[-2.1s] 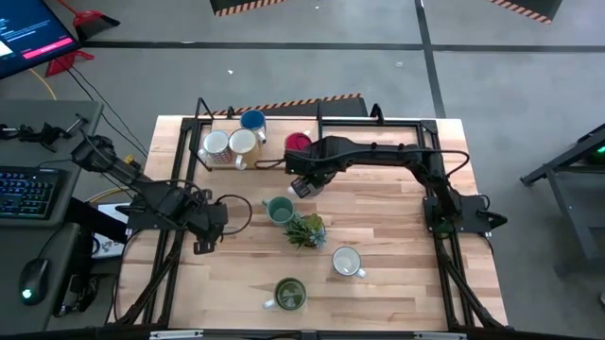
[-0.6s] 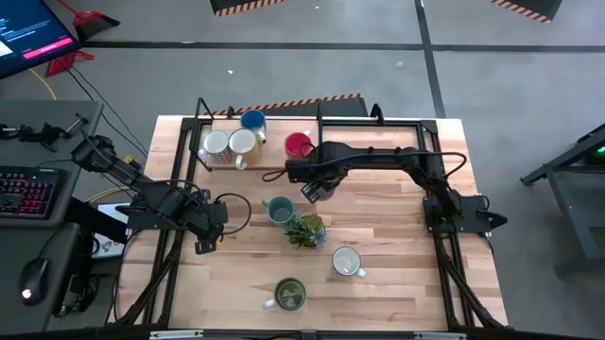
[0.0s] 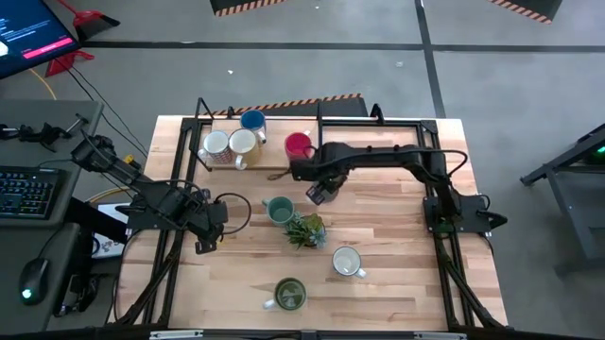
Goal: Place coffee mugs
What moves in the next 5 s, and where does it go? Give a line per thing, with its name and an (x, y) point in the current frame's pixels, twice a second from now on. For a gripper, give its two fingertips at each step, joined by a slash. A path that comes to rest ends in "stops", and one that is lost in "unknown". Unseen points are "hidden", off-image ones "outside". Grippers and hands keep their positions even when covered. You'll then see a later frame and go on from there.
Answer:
white mug with pale pink interior: (324, 191) (316, 195) stops
robot's left gripper: (216, 221)/(216, 230) (215, 221)/(216, 230) (215, 221)/(216, 230) (215, 221)/(216, 230) (215, 221)/(216, 230) (217, 219)/(218, 228) (217, 219)/(218, 228) (217, 219)/(218, 228) (217, 219)/(218, 228) (217, 219)/(218, 228) (226, 212)/(228, 220)
robot's right gripper: (334, 184)/(334, 184) (322, 190)/(322, 190) (319, 189)/(320, 188) (317, 188)/(323, 184) (319, 183)/(326, 177) (321, 184)/(328, 177) (317, 183)/(324, 176) (317, 183)/(324, 176) (317, 183)/(324, 176) (324, 180)/(329, 171) (361, 151)/(368, 142)

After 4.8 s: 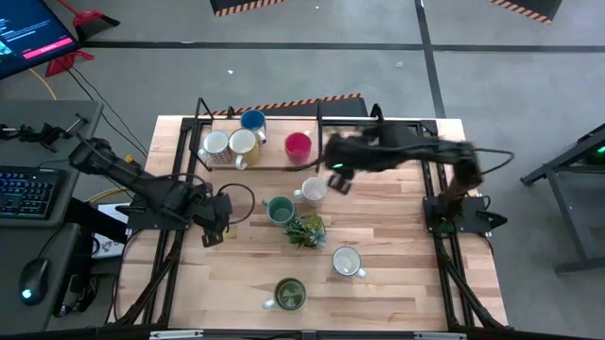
teal green mug: (280, 211) (280, 211) (280, 211) (280, 211) (280, 211) (280, 211) (280, 211) (280, 211) (280, 211) (280, 207) (273, 201)
robot's left gripper: (220, 214)/(222, 222) (233, 208)/(234, 217) (248, 199)/(250, 208) (251, 199)/(252, 208) (265, 199)/(267, 208) (276, 192)/(277, 200) (279, 195)/(280, 203) (283, 194)/(283, 202) (282, 195)/(282, 203) (282, 197)/(282, 197) (279, 193)/(279, 194)
robot's right gripper: (337, 162)/(342, 152) (375, 169)/(381, 160) (360, 207)/(362, 199) (356, 222)/(357, 213) (357, 219)/(359, 211) (362, 219)/(364, 211) (362, 219)/(364, 211) (362, 219)/(365, 211) (363, 221)/(365, 213) (366, 221)/(368, 213) (367, 219)/(369, 210)

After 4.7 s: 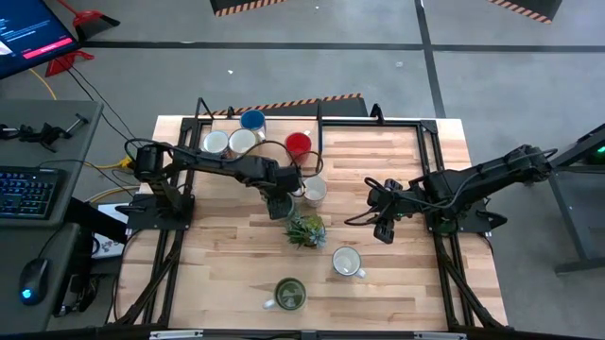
teal green mug: (280, 205) (268, 198) (257, 190) (248, 182) (241, 169) (233, 154) (229, 135) (223, 114) (215, 106) stops
robot's left gripper: (281, 196)/(281, 197) (274, 192)/(274, 192) (261, 184)/(261, 184) (248, 166)/(248, 167) (237, 154)/(237, 154) (229, 140)/(229, 141) (222, 125)/(222, 125) (212, 99)/(212, 99) (209, 96)/(209, 96) (214, 97)/(214, 97) (216, 100)/(216, 100)
robot's right gripper: (368, 221)/(370, 213) (367, 219)/(369, 210) (356, 219)/(358, 211) (345, 212)/(348, 205) (344, 210)/(347, 204) (341, 206)/(345, 200) (335, 215)/(338, 208) (322, 218)/(325, 211) (328, 223)/(330, 215) stops

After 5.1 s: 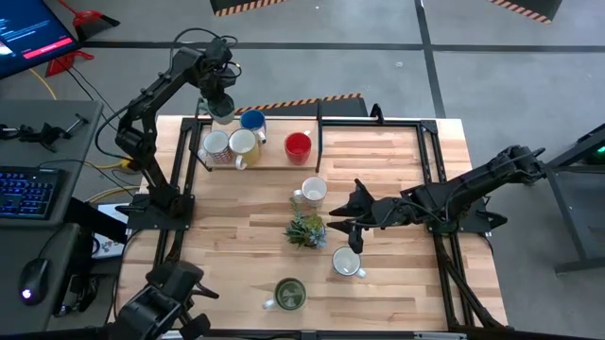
teal green mug: (219, 110) (222, 113) (225, 116) (224, 117) (224, 118) (223, 118) (224, 119) (224, 121) stops
robot's left gripper: (216, 101)/(216, 101) (220, 104)/(220, 105) (221, 108)/(221, 108) (219, 110)/(220, 110) (219, 110)/(220, 110) (219, 110)/(219, 110) (219, 117)/(219, 117) (220, 116)/(221, 116) (220, 118)/(220, 118) (217, 122)/(219, 123) (218, 117)/(221, 120)

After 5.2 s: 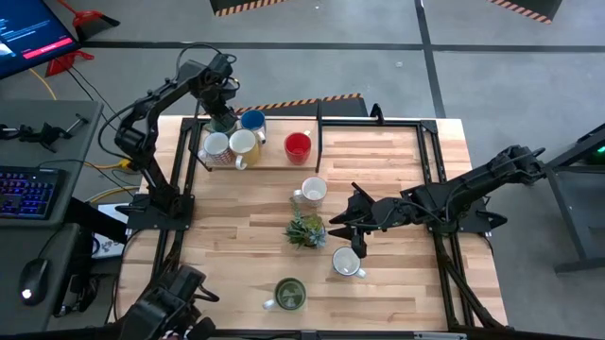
robot's left gripper: (217, 115)/(221, 120) (215, 112)/(220, 117) (216, 106)/(221, 111) (233, 113)/(236, 120) (246, 147)/(246, 155) (232, 174)/(233, 183) (219, 201)/(220, 210) (217, 195)/(217, 204) (241, 192)/(242, 200) (248, 198)/(249, 205) (247, 203)/(247, 211)
robot's right gripper: (329, 232)/(330, 223) (329, 232)/(330, 224) (329, 232)/(330, 224) (329, 232)/(330, 223) (341, 226)/(342, 217) (395, 202)/(395, 194) (401, 202)/(401, 194) (399, 197)/(401, 190) (379, 202)/(382, 195) (355, 229)/(357, 221) (350, 250)/(351, 240)

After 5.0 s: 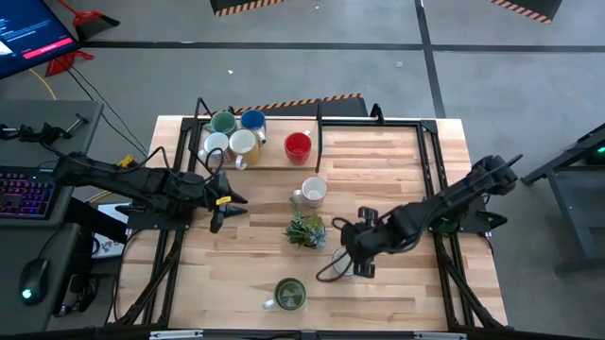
white mug with dark rim: (348, 262) (348, 262) (348, 262) (348, 262) (348, 262) (348, 262) (347, 262) (346, 262) (343, 252) (339, 224) (344, 185)
robot's right gripper: (350, 250)/(351, 240) (349, 251)/(351, 242) (344, 252)/(346, 243) (345, 254)/(347, 245) (343, 251)/(346, 242) (342, 254)/(345, 246) (343, 254)/(346, 247) (345, 251)/(345, 251) (346, 246)/(346, 246) (343, 213)/(343, 213) (334, 165)/(334, 165)

